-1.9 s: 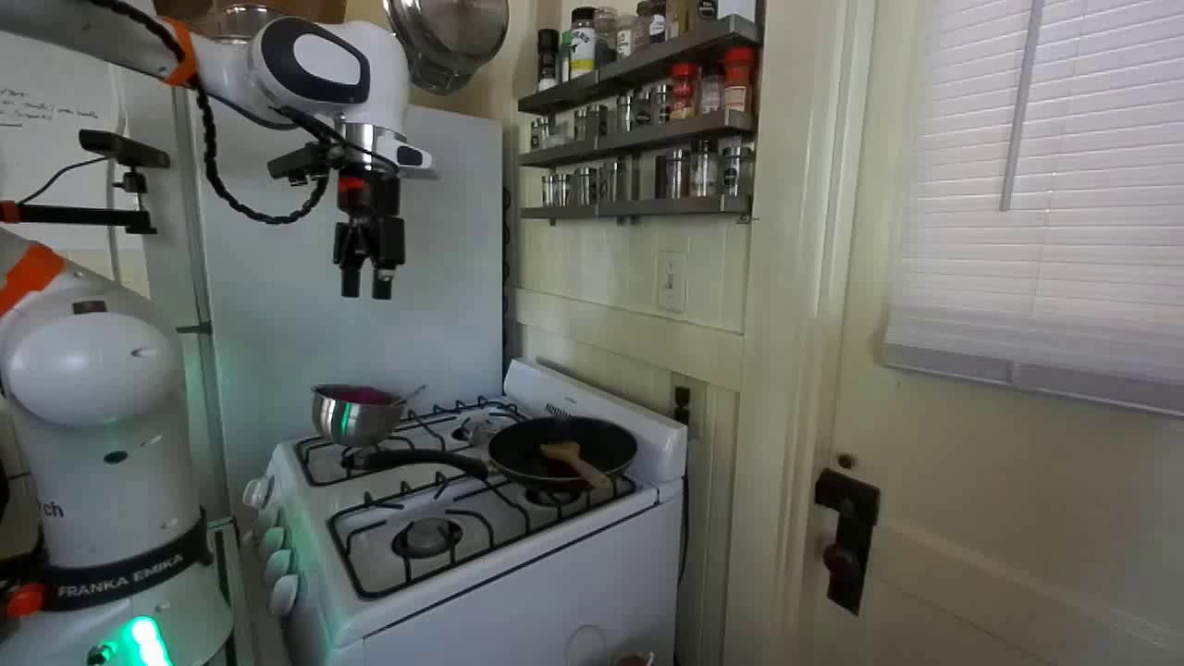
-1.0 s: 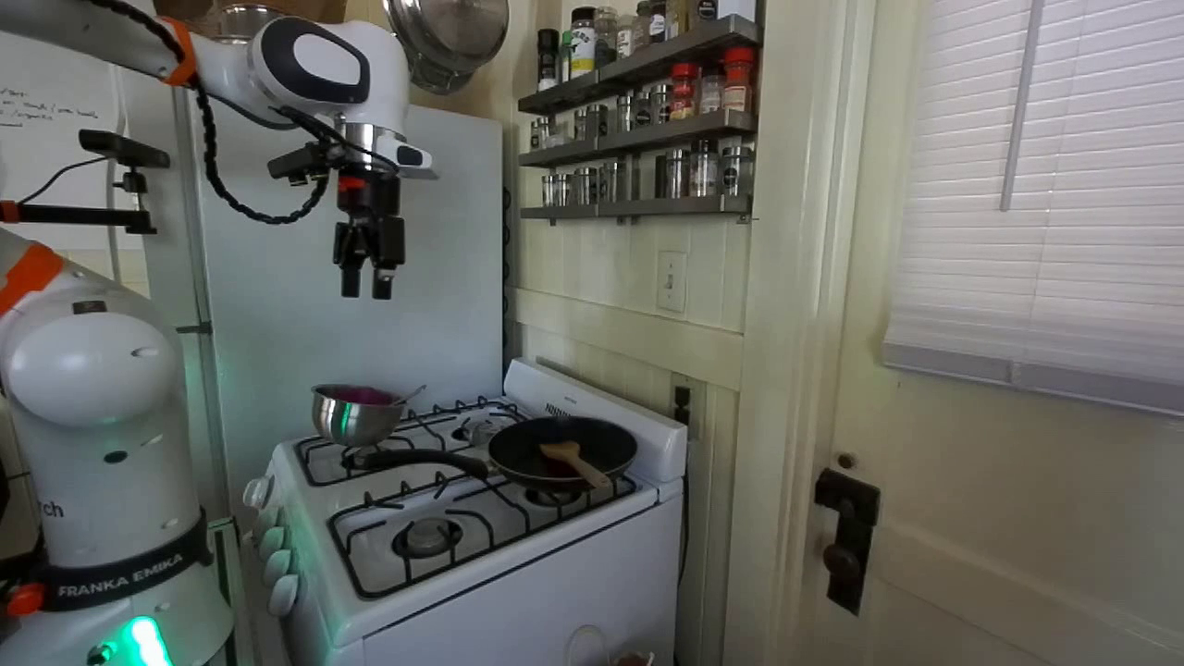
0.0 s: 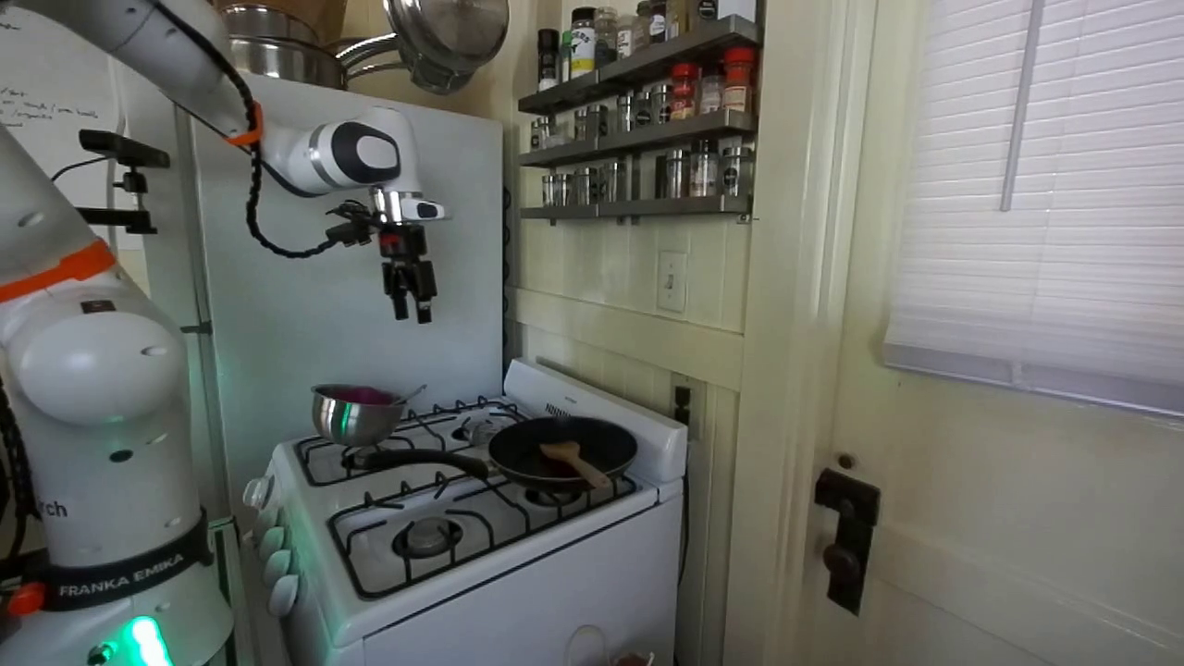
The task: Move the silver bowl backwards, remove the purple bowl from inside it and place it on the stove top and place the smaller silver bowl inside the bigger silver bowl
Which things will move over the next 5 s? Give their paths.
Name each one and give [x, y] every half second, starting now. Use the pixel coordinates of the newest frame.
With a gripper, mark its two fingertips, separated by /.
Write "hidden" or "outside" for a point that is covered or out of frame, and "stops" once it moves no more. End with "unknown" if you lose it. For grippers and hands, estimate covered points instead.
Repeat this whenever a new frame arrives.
large silver bowl: [357, 414] [357, 414] [357, 414] [357, 414] [357, 414] [357, 414] [357, 414] [364, 411] [379, 404] [404, 393] [440, 379]
purple bowl: [361, 403] [361, 403] [361, 403] [361, 403] [361, 403] [360, 403] [359, 403] [367, 402] [383, 398] [409, 388] [446, 372]
gripper: [427, 323]/[405, 320] [434, 335]/[414, 333] [426, 348]/[413, 339] [400, 370]/[388, 358] [367, 383]/[366, 372] [360, 413]/[360, 399] [378, 421]/[378, 405] [383, 414]/[383, 408] [388, 410]/[387, 409] [422, 387]/[422, 387] [457, 373]/[458, 372]

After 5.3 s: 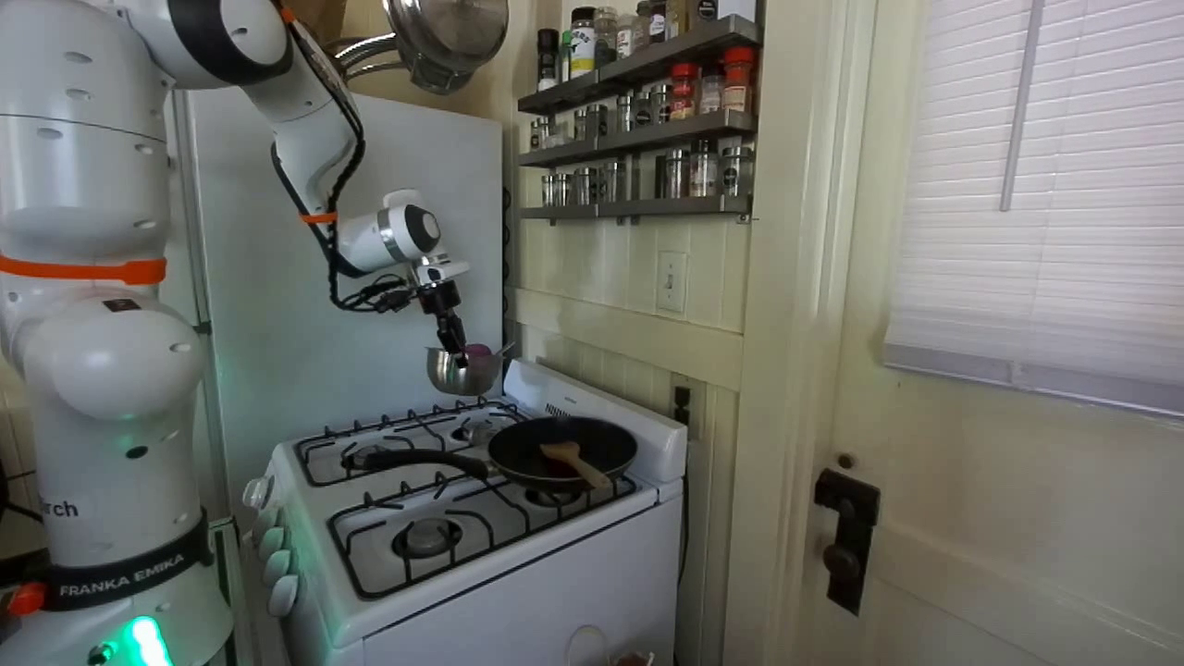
large silver bowl: [464, 370] [473, 370] [492, 382] [494, 383] [490, 378] [487, 377] [479, 382] stops
purple bowl: [470, 361] [478, 360] [496, 371] [498, 372] [493, 367] [489, 368] [480, 373] [478, 376] stops
gripper: [466, 367]/[466, 366] [470, 364]/[471, 363] [490, 385]/[491, 384] [493, 377]/[494, 375] [488, 378]/[489, 377] [483, 374]/[484, 372] [469, 387]/[470, 386] [468, 389]/[469, 388] [467, 393]/[468, 391] [466, 393]/[469, 387] [457, 392]/[468, 375]

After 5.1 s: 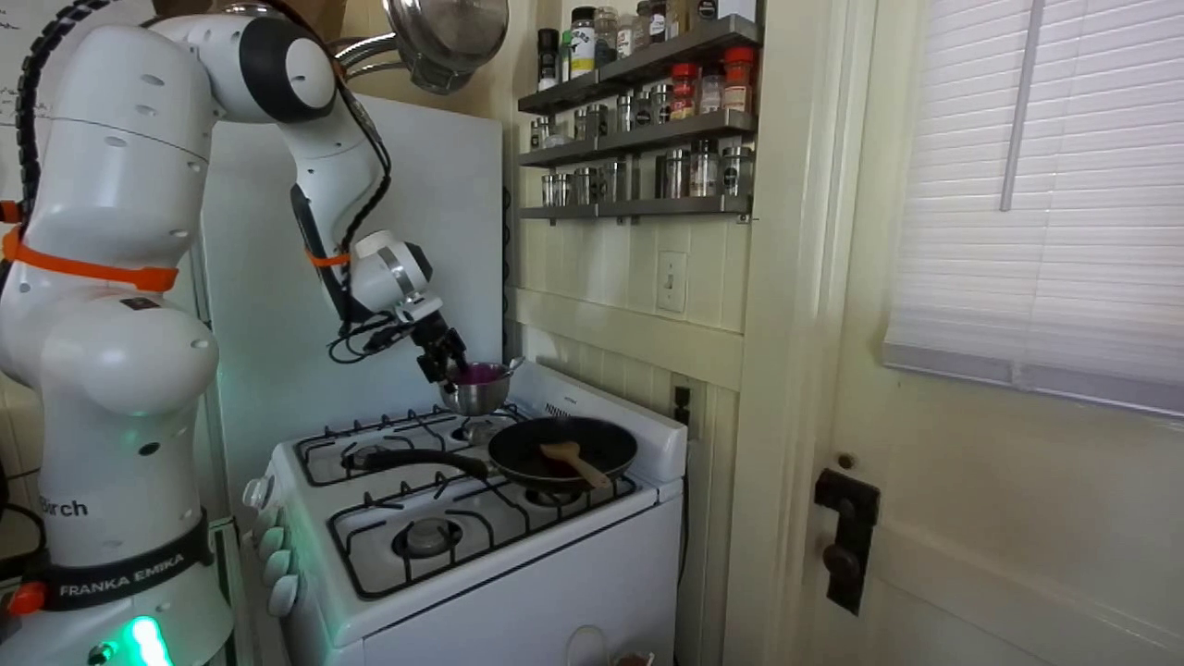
gripper: [455, 391]/[468, 373] [461, 379]/[473, 361] [489, 367]/[494, 353] [486, 367]/[478, 355] [488, 378]/[477, 368] [495, 377]/[480, 370] [495, 374]/[476, 368] [494, 371]/[467, 368] [497, 385]/[474, 383] [490, 385]/[483, 384] [485, 375]/[485, 375]

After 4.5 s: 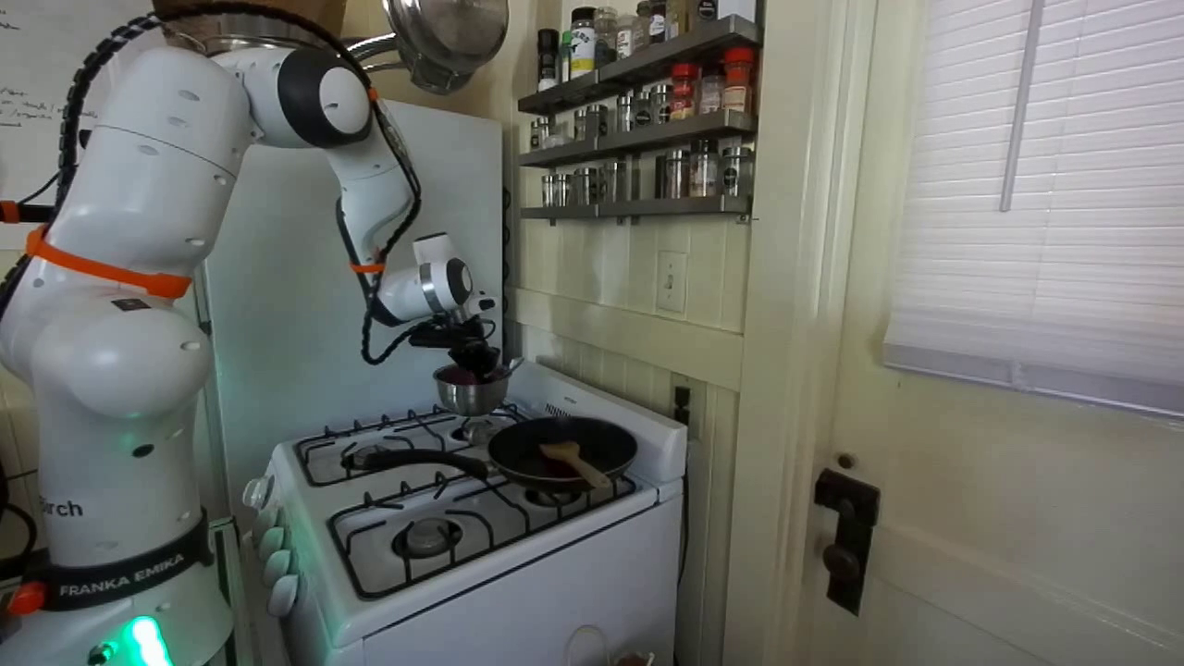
purple bowl: [470, 383] [468, 377] [466, 364] [430, 371] [394, 378] [369, 384] [361, 399] [356, 422] stops
gripper: [489, 384]/[484, 384] [485, 374]/[484, 374] [485, 353]/[484, 353] [443, 346]/[442, 346] [387, 375]/[387, 375] [367, 396]/[367, 395] [347, 408]/[348, 407] [339, 439]/[339, 438] [359, 442]/[363, 435] [370, 434]/[380, 414] [386, 415]/[402, 393]

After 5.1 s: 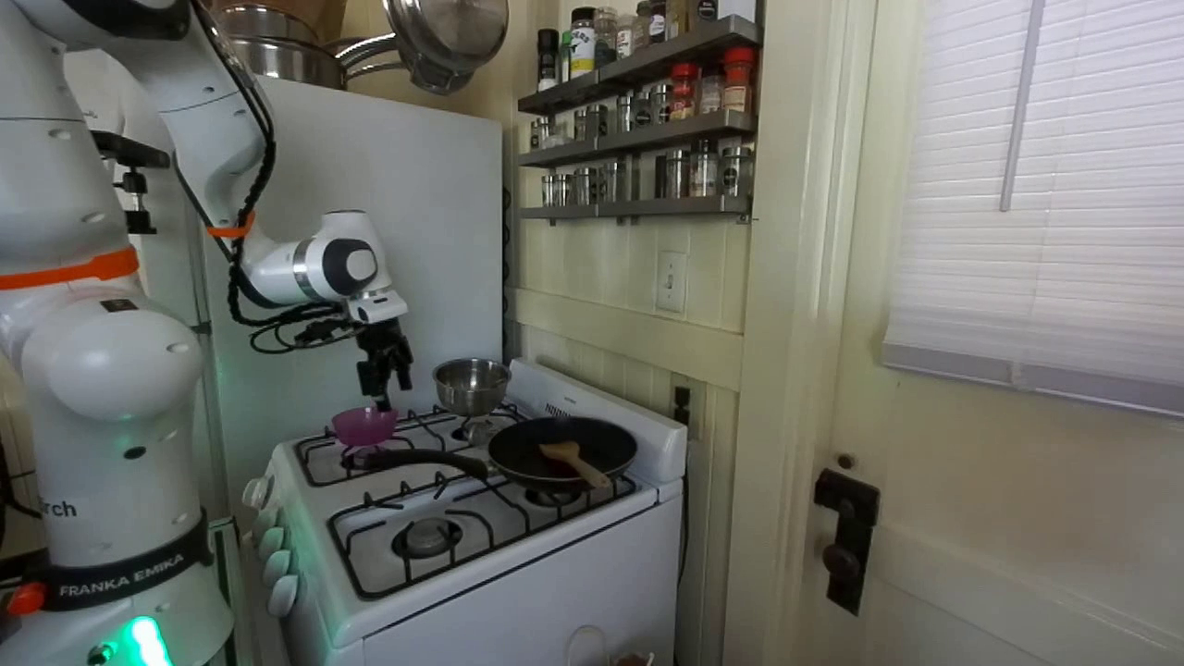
gripper: [388, 410]/[407, 390] [401, 418]/[425, 401] [402, 418]/[425, 401] [406, 417]/[430, 400] [435, 409]/[460, 388] [439, 410]/[467, 390] [469, 422]/[499, 402] [481, 430]/[512, 412] [483, 438]/[513, 421] [491, 442]/[508, 433] [475, 427]/[491, 419]

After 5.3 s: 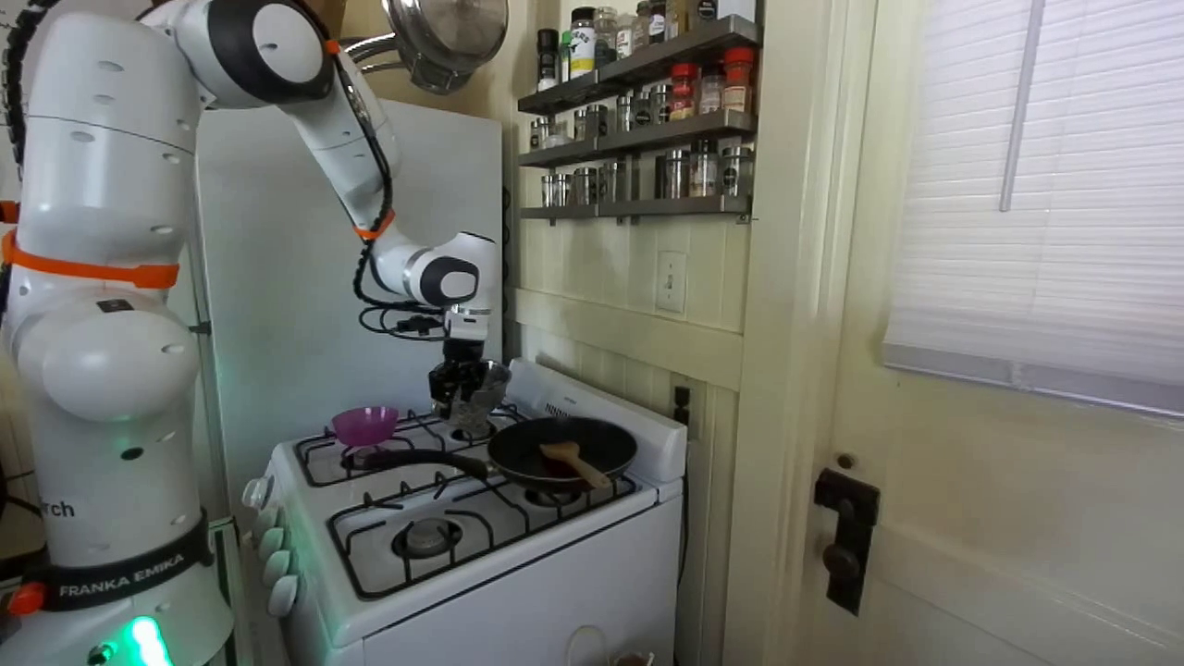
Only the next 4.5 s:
small silver bowl: [464, 416] [457, 390] [469, 359] [478, 361] [478, 375] [476, 385] stops
gripper: [447, 418]/[464, 411] [434, 397]/[450, 390] [454, 362]/[466, 350] [461, 361]/[471, 350] [463, 377]/[473, 366] [462, 390]/[472, 381] [459, 391]/[475, 375] [452, 386]/[471, 369] [451, 385]/[474, 367] [412, 394]/[427, 378]

